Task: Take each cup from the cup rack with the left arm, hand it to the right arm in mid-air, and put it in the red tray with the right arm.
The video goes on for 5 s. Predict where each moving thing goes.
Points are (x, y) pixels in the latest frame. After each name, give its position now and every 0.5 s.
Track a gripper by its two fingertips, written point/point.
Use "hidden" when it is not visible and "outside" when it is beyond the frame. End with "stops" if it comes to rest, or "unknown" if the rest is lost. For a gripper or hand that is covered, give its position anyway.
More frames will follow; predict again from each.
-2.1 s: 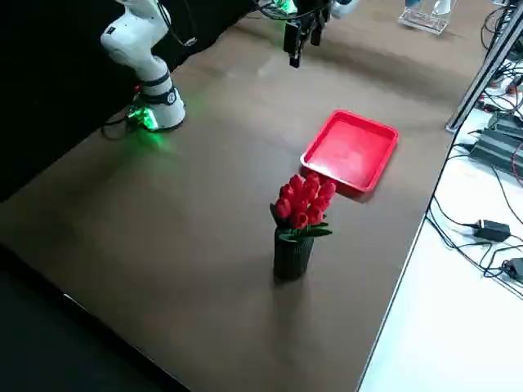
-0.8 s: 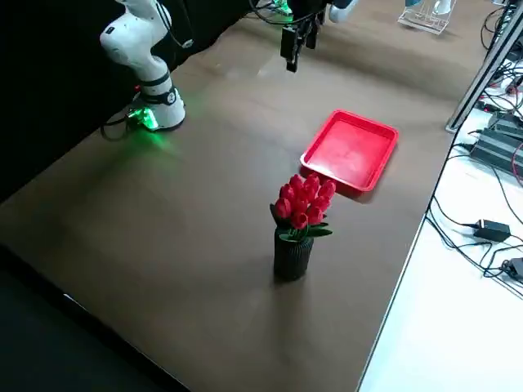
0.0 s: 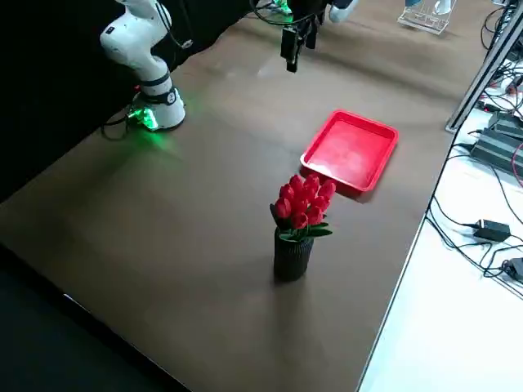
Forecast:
robot's right gripper: (292, 70)/(309, 48) (293, 70)/(310, 49) (293, 69)/(309, 48) (293, 72)/(310, 50) (294, 70)/(311, 49) (295, 71)/(312, 50) (296, 70)/(313, 49) (296, 70)/(313, 49) (300, 73)/(316, 53) (301, 85)/(317, 65) (305, 82)/(321, 61)

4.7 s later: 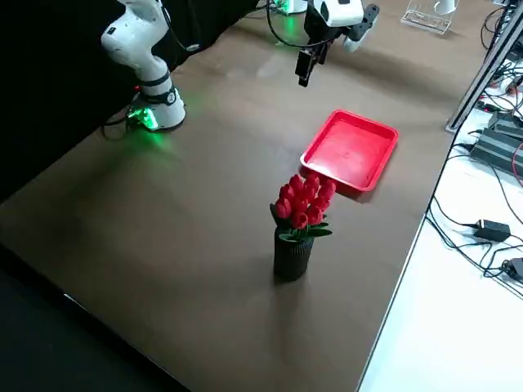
robot's left gripper: outside outside outside outside/(369, 8) (368, 3)/(369, 15) outside/(370, 12) outside/(371, 11) outside/(369, 12) outside/(376, 10) (390, 1)/(390, 15) (396, 9)/(402, 12)
robot's right gripper: (303, 84)/(318, 64) (307, 81)/(322, 59) (334, 62)/(350, 31) (358, 38)/(375, 5) (371, 25)/(388, 1) (374, 26)/(391, 5) (377, 17)/(387, 3) (377, 8)/(379, 5) (374, 7)/(377, 3) (363, 40)/(365, 37) (363, 91)/(363, 87)

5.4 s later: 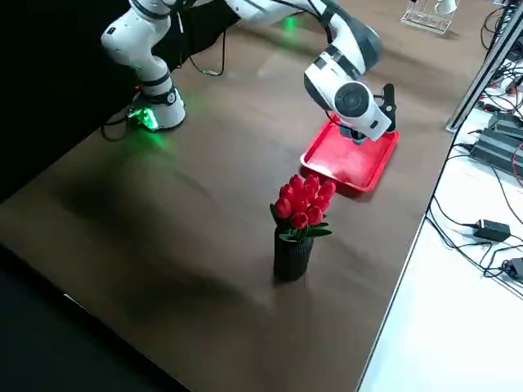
blue cup: (352, 131) (352, 143) (352, 154) (354, 157) (356, 160) (351, 161) (345, 162) stops
robot's right gripper: (358, 121)/(358, 118) (356, 139)/(356, 136) (356, 143)/(355, 140) (357, 147)/(355, 145) (354, 149)/(352, 147) (347, 148)/(345, 147) (350, 157)/(333, 142) (356, 145)/(338, 125) (355, 136)/(338, 111) (356, 126)/(346, 97) (343, 136)/(343, 105)

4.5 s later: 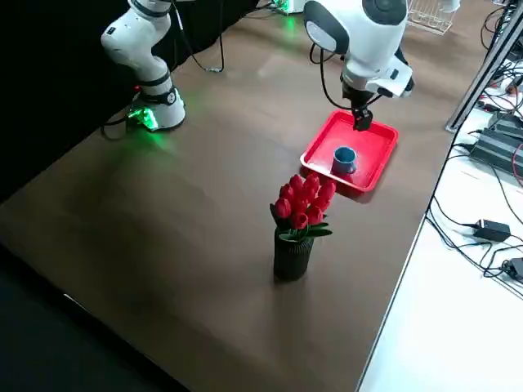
white cup: (449, 2) hidden hidden hidden hidden hidden hidden hidden hidden (357, 7) hidden
robot's left gripper: outside outside outside outside outside outside outside outside/(377, 3) outside/(375, 3) outside/(365, 2) outside
robot's right gripper: (355, 127)/(346, 97) (343, 135)/(343, 104) (332, 137)/(342, 108) (314, 129)/(334, 105) (316, 109)/(335, 88) (329, 100)/(345, 79) (347, 94)/(361, 73) (352, 84)/(366, 62) (357, 64)/(370, 39) (360, 44)/(373, 16) (361, 46)/(377, 18)

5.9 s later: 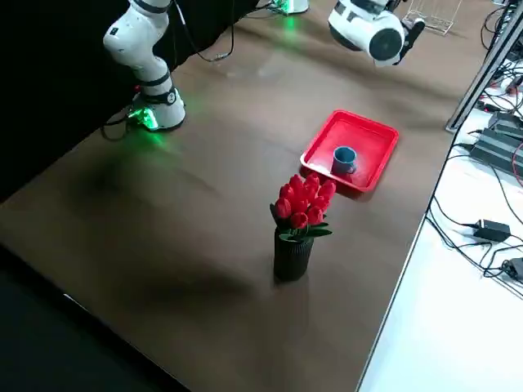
white cup: hidden hidden hidden hidden hidden hidden hidden hidden (370, 111) (363, 129) (360, 136)
robot's left gripper: outside/(365, 4) outside/(367, 6) outside/(368, 5) outside/(370, 3) outside/(371, 4) outside/(371, 5) outside/(383, 7) outside outside outside outside
robot's right gripper: (369, 32)/(385, 6) (378, 21)/(396, 6) (377, 26)/(396, 16) (373, 21)/(390, 14) (369, 14)/(384, 9) (375, 10)/(379, 8) (372, 16)/(376, 15) (378, 72)/(381, 71) (378, 109)/(380, 108) (368, 129)/(371, 128) (366, 139)/(369, 138)

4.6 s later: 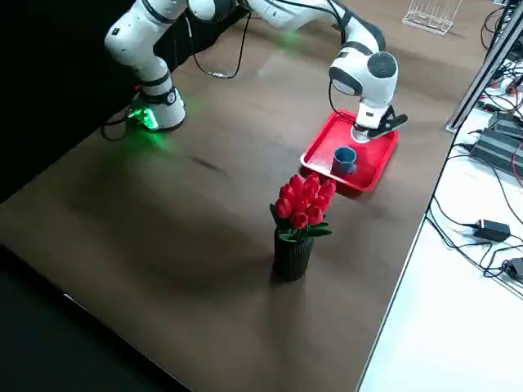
robot's right gripper: (368, 130)/(370, 129) (366, 140)/(368, 139) (362, 143)/(370, 139) (361, 142)/(375, 134) (350, 130)/(370, 119) (334, 135)/(350, 116) (310, 92)/(324, 74) (312, 66)/(326, 47) (317, 63)/(330, 45) (321, 66)/(335, 47) (316, 64)/(329, 46)

